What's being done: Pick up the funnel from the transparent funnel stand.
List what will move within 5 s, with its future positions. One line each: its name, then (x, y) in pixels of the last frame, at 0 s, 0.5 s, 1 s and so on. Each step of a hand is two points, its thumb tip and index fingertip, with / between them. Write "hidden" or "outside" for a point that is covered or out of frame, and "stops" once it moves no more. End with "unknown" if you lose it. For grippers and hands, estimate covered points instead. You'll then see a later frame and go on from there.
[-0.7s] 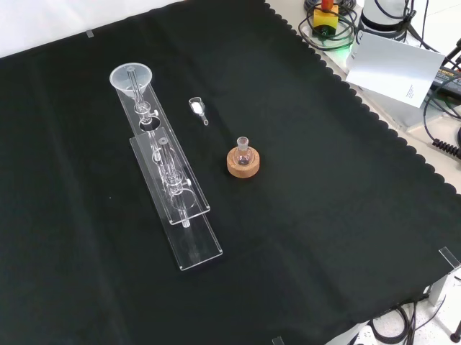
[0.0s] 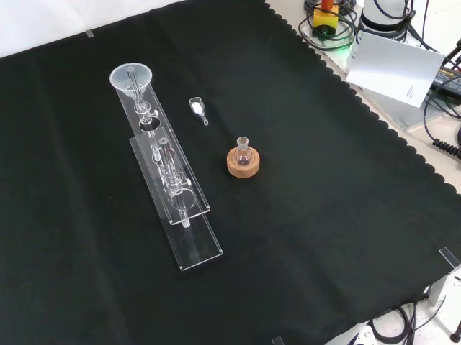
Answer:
white robot hand: outside outside outside outside outside (156, 45)/(94, 33) (160, 63)/(96, 58) (161, 71)/(97, 69) (161, 78)/(94, 76) (161, 83)/(94, 82) (160, 84)/(94, 84)

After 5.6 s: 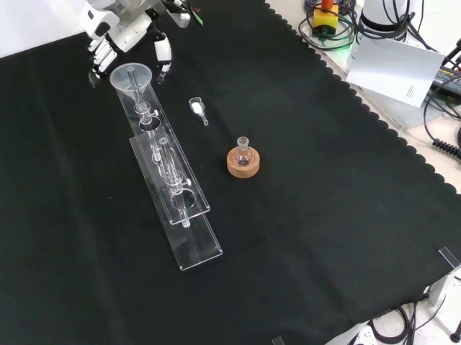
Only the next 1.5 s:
translucent plastic funnel: (131, 81) (131, 74) (131, 66) (130, 62)
white robot hand: (159, 83)/(94, 86) (158, 77)/(96, 78) (156, 71)/(99, 71) (155, 67)/(100, 67)

